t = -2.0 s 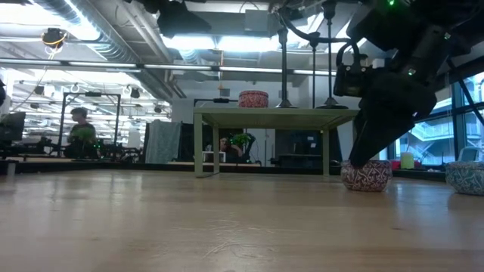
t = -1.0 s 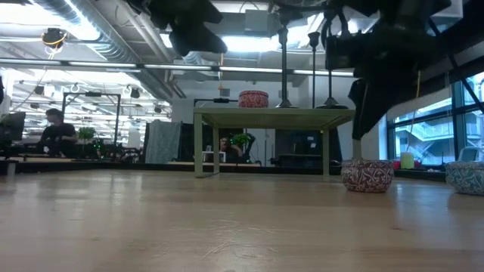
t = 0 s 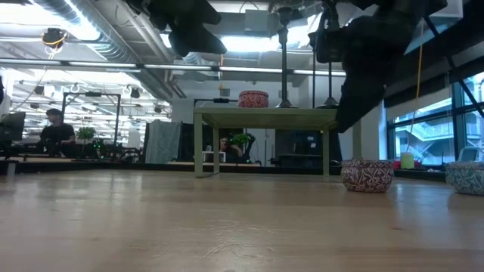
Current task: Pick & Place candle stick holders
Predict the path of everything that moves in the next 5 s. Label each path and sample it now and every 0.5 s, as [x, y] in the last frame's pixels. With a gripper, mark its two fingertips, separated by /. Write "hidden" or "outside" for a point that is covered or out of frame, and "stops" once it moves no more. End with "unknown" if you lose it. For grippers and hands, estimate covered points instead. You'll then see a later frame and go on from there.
maroon and white patterned candle tin: [368, 176] [368, 176] [368, 176] [368, 176] [367, 176] [366, 175] [363, 175] [337, 158] [282, 87] [245, 58] [223, 43]
robot's left gripper: [225, 50]/[217, 23] [224, 51]/[217, 23] [224, 51]/[217, 23] [223, 53]/[215, 26] [223, 53]/[216, 26] [223, 52]/[216, 25] [223, 56]/[216, 29] [218, 86]/[224, 52] [209, 91]/[219, 55] [184, 62]/[189, 35] [177, 52]/[172, 34]
robot's right gripper: [338, 121]/[339, 132] [351, 119]/[344, 134] [353, 118]/[344, 135] [367, 128]/[359, 141] [371, 162]/[365, 164] [364, 174]/[359, 173] [362, 173]/[360, 173] [334, 154]/[336, 162] [279, 80]/[282, 96] [237, 21]/[249, 39] [211, 34]/[231, 42]

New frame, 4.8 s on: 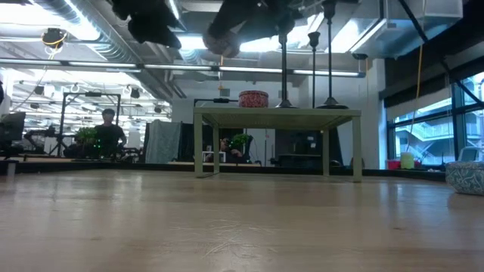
maroon and white patterned candle tin: [222, 41] [224, 45] [218, 34] [216, 31] [216, 33] [216, 34] [215, 36] [214, 44] [211, 59] [211, 76] [220, 84]
robot's left gripper: [180, 47]/[176, 28] [190, 42]/[196, 9] [200, 50]/[211, 18] [211, 40]/[217, 16] [211, 42]/[217, 20] [210, 42]/[217, 21] [210, 42]/[216, 23] [209, 45]/[215, 28] [206, 65]/[214, 53] [201, 92]/[208, 80] [215, 92]/[221, 80]
robot's right gripper: [213, 34]/[232, 43] [216, 40]/[234, 46] [208, 28]/[225, 34] [208, 28]/[226, 33] [208, 28]/[225, 31] [208, 28]/[225, 31] [211, 27]/[226, 25] [213, 12]/[228, 11] outside [316, 16]/[325, 24] [346, 44]/[353, 57]

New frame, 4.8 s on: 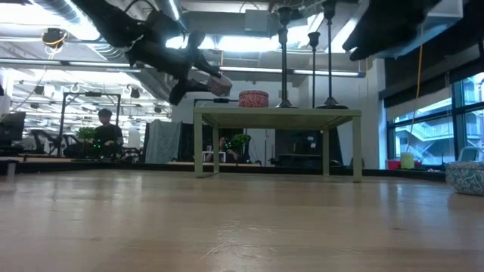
maroon and white patterned candle tin: [219, 85] [221, 82] [223, 80] [223, 80] [219, 69] [208, 73] [204, 85] [210, 90] [212, 77] [213, 91] [215, 98]
robot's left gripper: [216, 90]/[221, 77] [215, 94]/[221, 81] [219, 88]/[223, 74] [220, 84]/[224, 70] [217, 90]/[221, 77] [198, 79]/[202, 66] [202, 95]/[208, 84] [207, 97]/[212, 85] [210, 86]/[214, 74] [208, 94]/[213, 82] [210, 101]/[216, 89]
robot's right gripper: [343, 48]/[350, 58] [339, 29]/[345, 46] [337, 25]/[342, 42] stops

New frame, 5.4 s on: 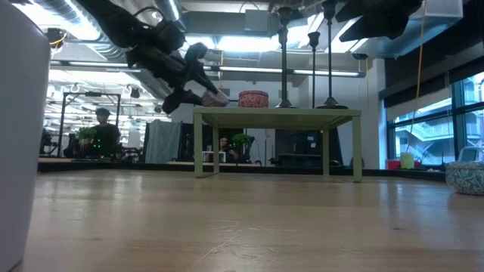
robot's left gripper: [210, 104]/[217, 93] [213, 108]/[220, 95] [213, 108]/[220, 96] [212, 109]/[221, 95] [212, 109]/[220, 95] [211, 109]/[220, 94] [211, 106]/[220, 92] [209, 94]/[216, 83] [186, 76]/[187, 73] [196, 90]/[196, 90] [207, 109]/[207, 109]

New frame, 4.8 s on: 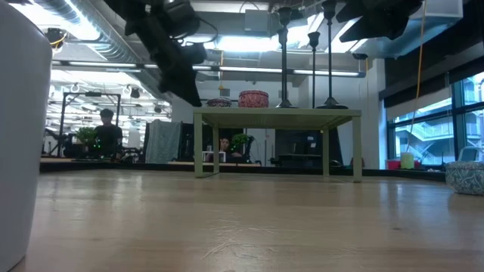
robot's left gripper: [198, 107]/[198, 107] [208, 109]/[208, 109] [202, 91]/[202, 91] [191, 9]/[191, 9] [177, 28]/[177, 27] [175, 31]/[175, 31] [178, 39]/[177, 34] [177, 47]/[176, 40] [176, 48]/[175, 42] stops
robot's right gripper: [337, 21]/[340, 40] [337, 21]/[340, 40] [337, 21]/[340, 40] [336, 19]/[338, 39] [340, 10]/[337, 37] [330, 30]/[331, 49] [352, 49]/[345, 72] [363, 77]/[358, 87] [367, 81]/[359, 91] [378, 91]/[367, 103] [452, 123]/[445, 128]

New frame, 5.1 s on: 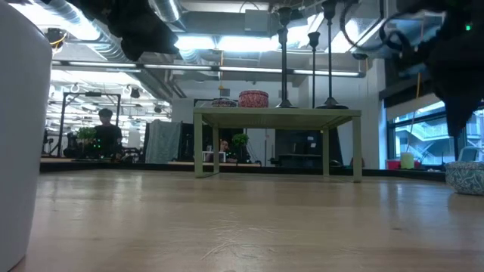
teal and white patterned candle tin: [476, 178] [476, 178] [476, 178] [454, 177] [426, 176] [425, 176] [425, 176] [425, 176] [425, 176] [425, 175] [383, 148]
robot's left gripper: [177, 52]/[176, 43] [177, 52]/[176, 43] [175, 55]/[174, 47] [173, 57]/[172, 49] [173, 58]/[172, 49] [173, 58]/[172, 49] [173, 58]/[172, 49] [172, 58]/[172, 50] [170, 62]/[169, 54] [170, 62]/[169, 54] [171, 60]/[172, 50]
robot's right gripper: [454, 132]/[452, 135] [452, 154]/[470, 158] [470, 172]/outside [478, 184]/outside [462, 182]/[468, 181] [471, 184]/[475, 179] [457, 183]/[456, 175] [413, 178]/[418, 175] [420, 178]/[424, 177] [421, 178]/[426, 177] [395, 157]/[399, 166]

